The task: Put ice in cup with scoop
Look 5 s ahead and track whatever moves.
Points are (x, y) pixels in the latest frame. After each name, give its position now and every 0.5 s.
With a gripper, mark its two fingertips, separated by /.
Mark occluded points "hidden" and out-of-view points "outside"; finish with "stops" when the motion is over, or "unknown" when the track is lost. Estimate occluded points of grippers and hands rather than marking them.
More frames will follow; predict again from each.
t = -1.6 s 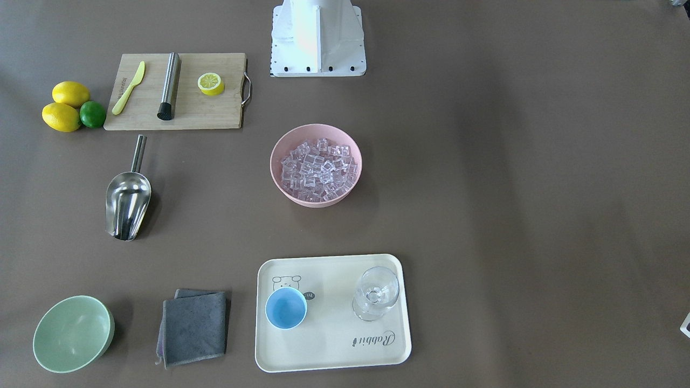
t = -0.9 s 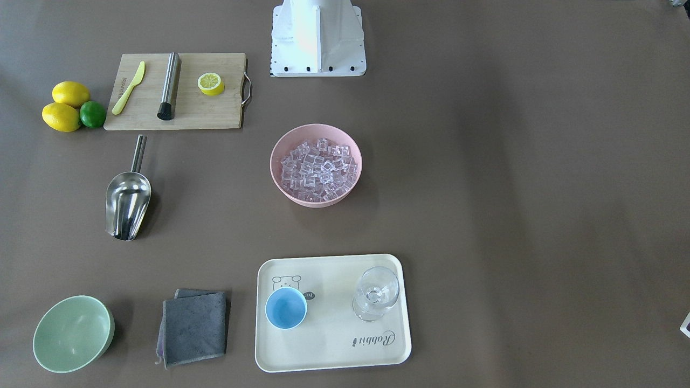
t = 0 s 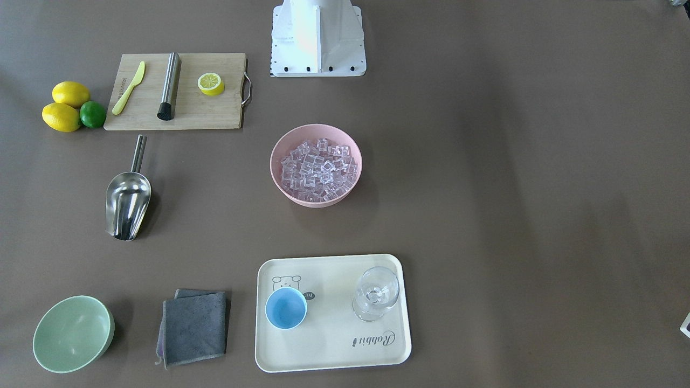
metal ice scoop: (129, 195) (129, 195) (129, 195) (129, 195) (129, 195) (129, 195) (129, 195) (128, 188) (126, 178) (126, 169) (149, 159)
robot's left gripper: outside outside/(658, 134) (615, 154)/(577, 146) (529, 161)/(498, 138) (487, 157)/(463, 126) (428, 157)/(412, 124) (410, 171)/(398, 138) (396, 194)/(386, 160) (382, 196)/(377, 165) (375, 193)/(371, 163) (367, 193)/(361, 161)
robot's right gripper: outside outside (62, 147)/(18, 148) (133, 142)/(92, 141) (157, 150)/(119, 149) (161, 153)/(124, 152) (160, 155)/(126, 154) (150, 156)/(141, 156) (149, 143)/(140, 143) (135, 129)/(125, 131) (126, 126)/(116, 131)

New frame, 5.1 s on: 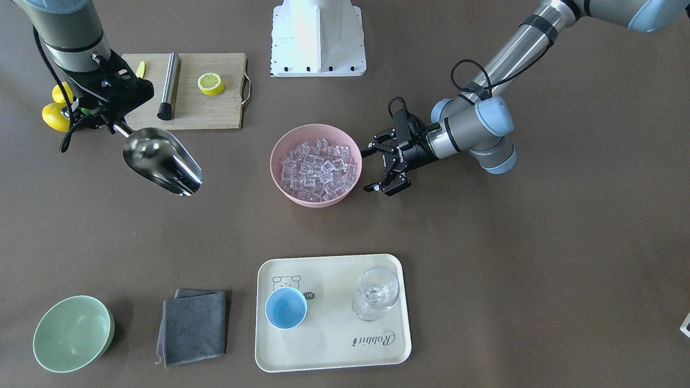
metal ice scoop: (156, 156) (169, 152) (184, 148) (213, 148) (233, 147) (245, 150) (254, 153) (251, 147) stops
robot's left gripper: (364, 193)/(359, 161) (351, 190)/(346, 159) (350, 190)/(344, 159) stops
robot's right gripper: (123, 125)/(114, 131) (108, 126)/(103, 133) (124, 133)/(121, 142) (159, 137)/(157, 147) (175, 130)/(174, 139) (192, 133)/(191, 142) (206, 139)/(205, 148) (205, 130)/(204, 139) (195, 119)/(193, 129) (191, 117)/(189, 127) (198, 123)/(196, 133)

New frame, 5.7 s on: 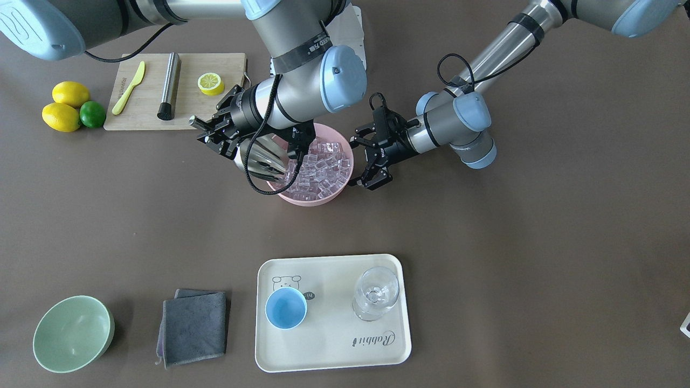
metal ice scoop: (256, 154) (260, 158) (265, 161) (269, 170) (272, 177) (272, 179) (269, 176) (275, 173) (281, 170) (281, 164) (269, 151)
robot's right gripper: (205, 129)/(203, 139) (211, 132)/(209, 142) (216, 138)/(214, 147) (224, 147)/(221, 155) (230, 158)/(227, 166) (225, 157)/(221, 165) (219, 151)/(215, 158) (222, 157)/(217, 163) (232, 154)/(228, 160) (240, 144)/(235, 150) (225, 132)/(220, 138)

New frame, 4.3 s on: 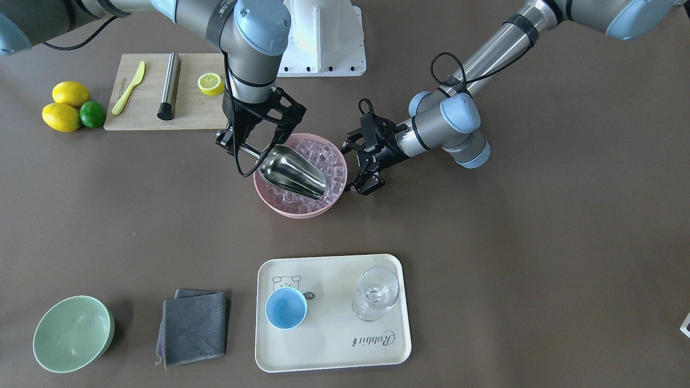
metal ice scoop: (285, 168) (273, 156) (262, 145) (266, 149) (270, 154) (273, 158) (277, 161) (280, 163) (281, 164) (283, 165) (261, 180)
clear ice cube: hidden hidden (306, 181) (306, 182) (306, 183) (306, 183) (308, 183) (310, 184) (313, 185) (315, 186) (283, 194)
robot's right gripper: (239, 147)/(234, 154) (233, 138)/(228, 144) (211, 121)/(206, 128) (212, 122)/(208, 129) (220, 128)/(216, 135) (228, 134)/(224, 141) (237, 139)/(232, 146) (233, 139)/(228, 145) (237, 145)/(232, 151) (245, 148)/(239, 154) (225, 132)/(218, 138)

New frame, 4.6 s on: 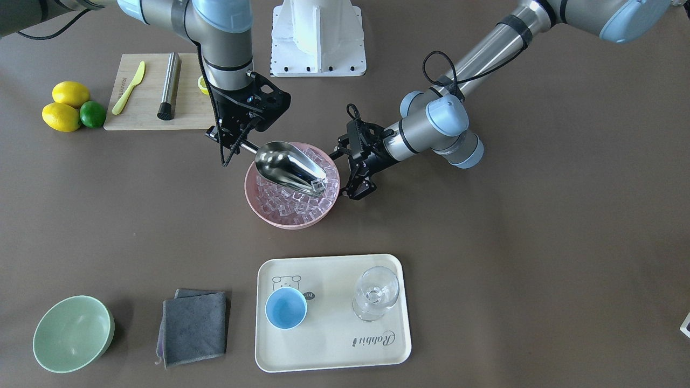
metal ice scoop: (284, 165) (255, 184) (226, 203) (206, 222) (209, 241) (226, 251) (238, 247) (242, 244) (238, 241) (185, 225) (101, 199)
clear ice cube: (316, 186) (274, 196) (232, 205) (203, 215) (209, 228) (226, 237) hidden hidden (287, 310) stops
robot's left gripper: (334, 198)/(327, 165) (334, 198)/(328, 164) (337, 196)/(330, 163) (353, 190)/(345, 156) (384, 177)/(372, 143) (421, 185)/(401, 151) (469, 200)/(440, 172) (541, 204)/(505, 184) (639, 180)/(598, 169) outside/(660, 148) outside/(678, 145)
robot's right gripper: (243, 145)/(237, 151) (217, 136)/(210, 142) (190, 163)/(180, 168) (190, 188)/(180, 193) (194, 187)/(184, 191) (208, 192)/(197, 197) (216, 197)/(205, 203) (210, 178)/(199, 183) (208, 176)/(197, 182) (175, 174)/(164, 180) (73, 137)/(59, 142)

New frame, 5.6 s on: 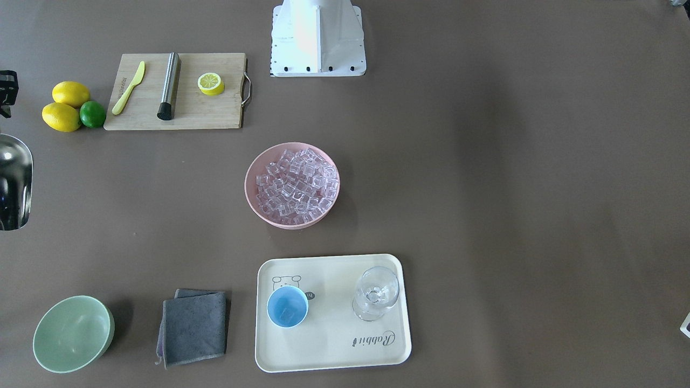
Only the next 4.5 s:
metal ice scoop: (9, 170) (33, 189) (56, 206) (71, 203) (83, 202) stops
robot's right gripper: (10, 114)/outside (22, 138)/(11, 139) (85, 160)/(76, 161) (104, 158)/(95, 158) (104, 158)/(95, 157) (105, 164)/(96, 163) (118, 163)/(88, 163) (111, 160)/(72, 160) outside outside

